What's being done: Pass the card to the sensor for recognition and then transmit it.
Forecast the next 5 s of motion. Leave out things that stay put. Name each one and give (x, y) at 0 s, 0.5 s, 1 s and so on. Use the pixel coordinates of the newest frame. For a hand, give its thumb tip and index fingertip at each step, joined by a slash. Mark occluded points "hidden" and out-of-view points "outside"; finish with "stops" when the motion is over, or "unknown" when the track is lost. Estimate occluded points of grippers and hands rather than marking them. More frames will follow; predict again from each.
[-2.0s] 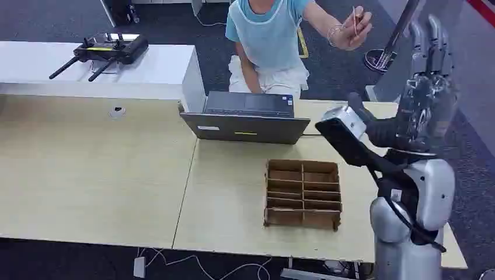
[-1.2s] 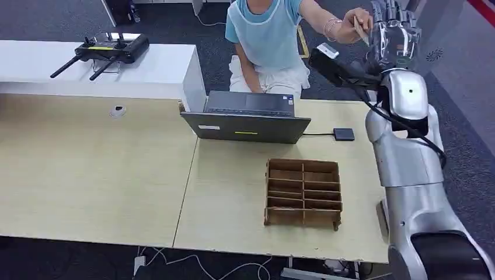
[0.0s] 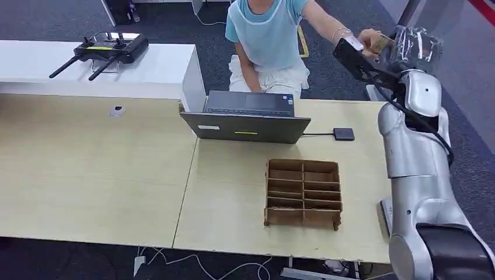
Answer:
gold printed card: (383, 45) (382, 40) (369, 35) (361, 61) (361, 106) (394, 168) (401, 182) (401, 183) (416, 196) (440, 214) (453, 224)
five-fingered robot hand: (380, 56)/(392, 37) (380, 45)/(392, 32) (374, 36)/(386, 29) (372, 62)/(383, 58) (374, 108)/(384, 106) (405, 171)/(414, 169) (411, 186)/(421, 183) (410, 186)/(420, 186) (425, 199)/(435, 198) (450, 218)/(459, 216) (462, 228)/(471, 226)
human hand with bracelet: (373, 51)/(384, 41) (332, 94)/(339, 95) (307, 113)/(313, 118) (301, 114)/(306, 119) (300, 112)/(306, 118) (295, 111)/(300, 115) stops

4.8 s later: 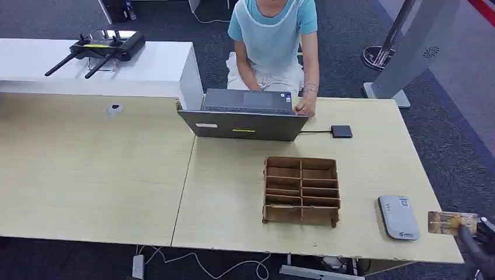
gold printed card: (453, 224) (452, 224) (444, 222) (428, 219) (416, 217) (415, 219) (418, 202) (424, 151) (396, 91) (354, 68) (332, 69)
five-fingered robot hand: (463, 227)/(472, 226) (460, 228)/(469, 227) (451, 227)/(460, 226) (435, 222)/(444, 223) (423, 220)/(432, 222) (422, 221)/(431, 223) (426, 204)/(434, 205) (432, 154)/(440, 153) (400, 96)/(408, 88) (356, 75)/(362, 65) (333, 76)/(338, 66)
human hand with bracelet: (296, 111)/(302, 115) (295, 111)/(301, 115) (295, 111)/(301, 115) (295, 111)/(301, 115) (295, 111)/(301, 115) (295, 111)/(301, 115) (295, 111)/(300, 115) (295, 110)/(300, 115) (296, 110)/(301, 115) (301, 104)/(306, 110) (307, 92)/(312, 99)

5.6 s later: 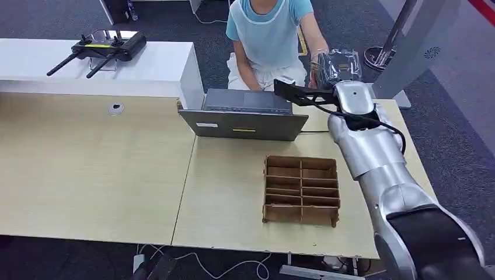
gold printed card: (319, 71) hidden hidden (335, 82) (329, 97) (322, 118) hidden hidden hidden hidden hidden
five-fingered robot hand: (319, 77)/(324, 66) (311, 79)/(320, 43) (305, 80)/(321, 18) (315, 114)/(363, 44) (336, 168)/(392, 114) (340, 204)/(387, 156) (341, 218)/(380, 174) (328, 227)/(356, 181) (319, 228)/(341, 183) (311, 228)/(329, 183) (305, 228)/(320, 184)
human hand with bracelet: (314, 77)/(318, 86) (317, 77)/(318, 86) (322, 77)/(320, 88) (330, 80)/(321, 97) (332, 95)/(322, 108) (322, 114)/(317, 124) (313, 116)/(316, 124) stops

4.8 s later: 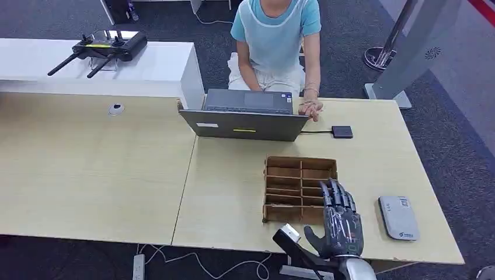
five-fingered robot hand: (307, 227)/(323, 183) (309, 228)/(323, 184) (323, 227)/(337, 184) (328, 225)/(340, 184) (320, 222)/(327, 185) (317, 217)/(322, 192) (317, 217)/(321, 194) (318, 216)/(322, 198) (321, 215)/(323, 201) (322, 212)/(325, 201) (320, 207)/(324, 198)

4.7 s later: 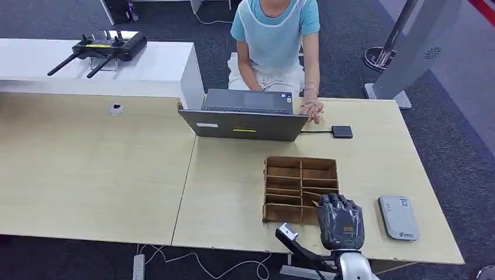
gold printed card: (324, 208) (320, 202) (324, 190) (346, 150) (352, 78) (333, 60) (320, 50) (317, 52) (314, 52) (312, 50) (314, 58)
five-fingered robot hand: (323, 211)/(325, 200) (318, 203)/(324, 196) (326, 193)/(330, 187) (343, 151)/(348, 144) (360, 81)/(361, 74) (340, 63)/(341, 54) (325, 54)/(327, 43) (318, 59)/(321, 46) (312, 65)/(318, 42) (308, 73)/(319, 26) (310, 90)/(327, 30)
human hand with bracelet: (312, 115)/(317, 123) (312, 115)/(317, 123) (312, 115)/(317, 124) (311, 115)/(317, 124) (309, 115)/(315, 122) (313, 81)/(320, 91) (315, 60)/(323, 72) (313, 61)/(321, 69) (310, 60)/(315, 65) (307, 57)/(302, 58) (313, 64)/(309, 71)

